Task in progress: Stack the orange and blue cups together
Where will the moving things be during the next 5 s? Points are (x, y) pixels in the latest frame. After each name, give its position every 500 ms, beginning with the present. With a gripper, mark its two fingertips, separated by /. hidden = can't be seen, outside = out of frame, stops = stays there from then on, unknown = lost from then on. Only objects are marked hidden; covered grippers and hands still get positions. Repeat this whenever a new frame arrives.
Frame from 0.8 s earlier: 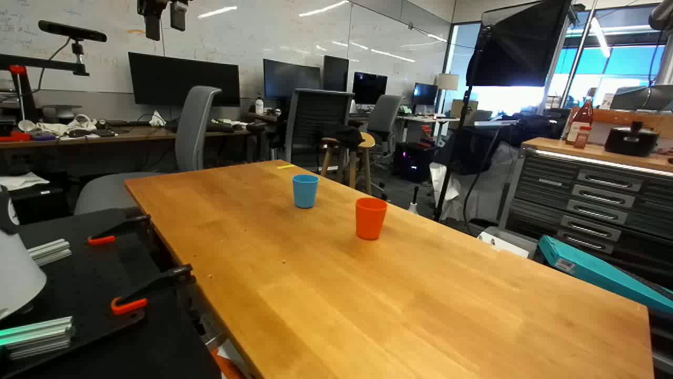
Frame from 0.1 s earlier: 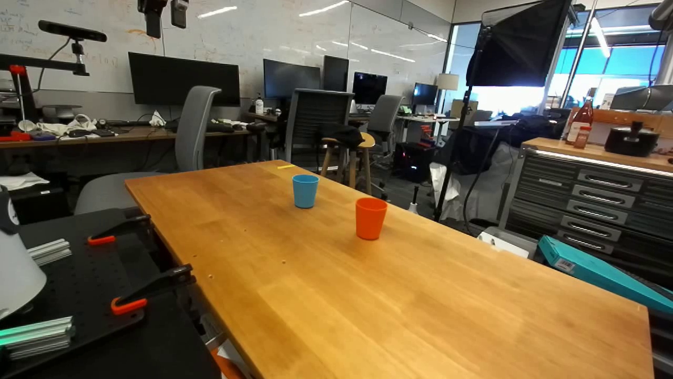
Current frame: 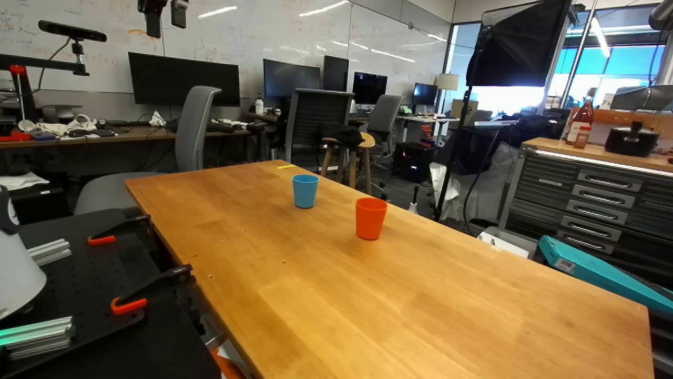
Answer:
blue plastic cup: (305, 191) (305, 191) (305, 191) (305, 191) (305, 191) (305, 191) (305, 191) (308, 189) (319, 173) (334, 156) (350, 166)
gripper: (180, 26)/(156, 36) (208, 39)/(185, 45) (266, 83)/(246, 81) (302, 132)/(285, 125) (306, 158)/(289, 149) (307, 173)/(289, 164) (307, 184)/(293, 177) (304, 184)/(300, 182) (309, 173)/(308, 172) (337, 131)/(337, 131) (375, 135)/(374, 135)

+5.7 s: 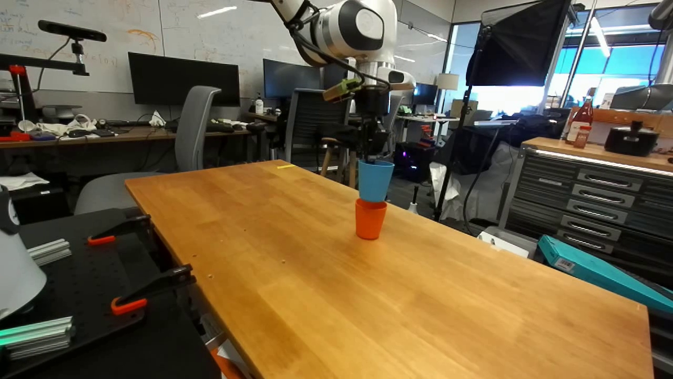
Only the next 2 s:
blue plastic cup: (374, 180) (372, 195) (369, 208) stops
gripper: (370, 172)/(369, 172) (371, 173)/(370, 173) (374, 171)/(367, 167) (341, 140)/(329, 135) (331, 78)/(313, 77)

